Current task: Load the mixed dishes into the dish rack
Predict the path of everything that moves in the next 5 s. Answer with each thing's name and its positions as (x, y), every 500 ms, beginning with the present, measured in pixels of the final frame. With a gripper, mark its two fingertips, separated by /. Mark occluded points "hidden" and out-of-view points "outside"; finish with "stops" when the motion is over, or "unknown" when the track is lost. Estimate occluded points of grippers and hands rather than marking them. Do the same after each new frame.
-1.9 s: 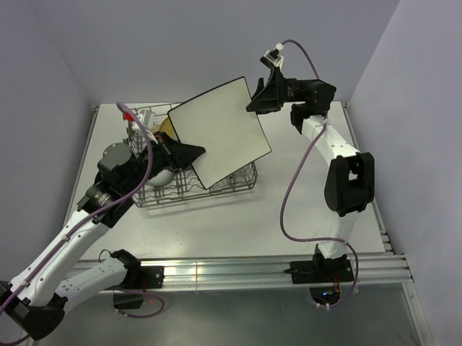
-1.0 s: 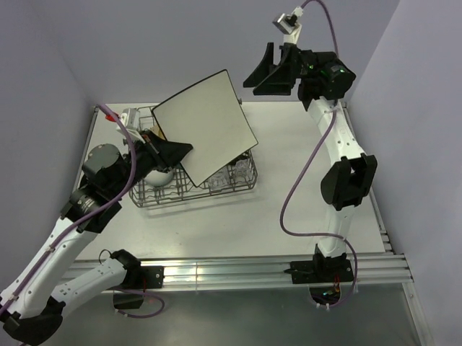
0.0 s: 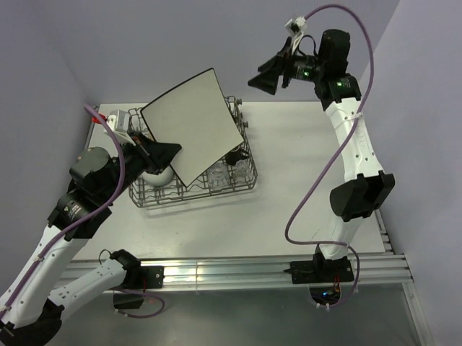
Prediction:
square white plate with dark rim: (193, 126) (202, 125) (205, 121) (205, 120) (209, 120) (204, 97) (194, 89) (193, 123) (195, 159) (192, 170) (187, 169)
robot's left gripper: (176, 144)/(178, 144) (184, 141)/(186, 141) (186, 138)/(188, 138) (186, 136)/(187, 136) (163, 124)/(177, 124) (126, 121)/(144, 122) (108, 139)/(127, 137) (94, 155)/(114, 152) (92, 165)/(111, 162) (92, 170)/(111, 168) (91, 172)/(110, 169)
robot's right gripper: (248, 81)/(257, 69) (237, 106)/(231, 99) (225, 111)/(219, 112) (223, 114)/(221, 113) (226, 111)/(224, 111) (226, 96)/(224, 93) (207, 70)/(207, 67) (205, 120)/(205, 117) (197, 153)/(196, 149) (193, 162)/(192, 159) (189, 164)/(189, 160)

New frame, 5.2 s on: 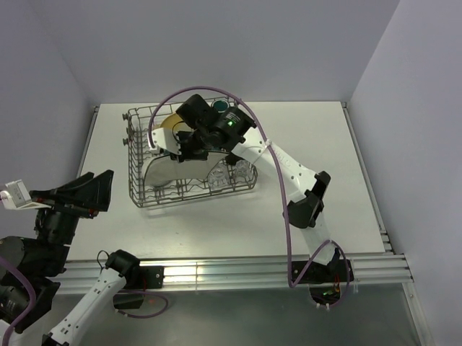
square white plate with dark rim: (183, 167) (180, 159) (185, 158) (189, 163) stops
robot's left gripper: (91, 172)/(110, 169) (90, 173)/(108, 170) (90, 174)/(108, 171) (90, 174)/(109, 170) (93, 175)/(111, 170) (93, 175)/(111, 170) (90, 178)/(107, 174) (89, 179)/(106, 175) stops
robot's right gripper: (185, 159)/(185, 156) (181, 151)/(180, 147) (189, 150)/(188, 146) (192, 155)/(191, 152) (195, 158)/(194, 156) (196, 158)/(194, 155) (195, 159)/(194, 156) (190, 157)/(188, 149) (189, 158)/(186, 147) (185, 155)/(182, 142) (187, 161)/(183, 148)

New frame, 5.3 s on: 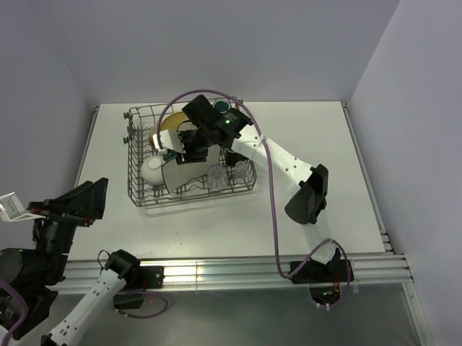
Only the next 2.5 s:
robot's left gripper: (89, 181)/(104, 176) (90, 181)/(106, 177) (109, 176)/(129, 170) (120, 184)/(141, 176) stops
robot's right gripper: (187, 162)/(183, 148) (184, 154)/(181, 139) (235, 117)/(248, 98) (287, 132)/(310, 129) (297, 129)/(322, 129) (298, 127)/(323, 128)

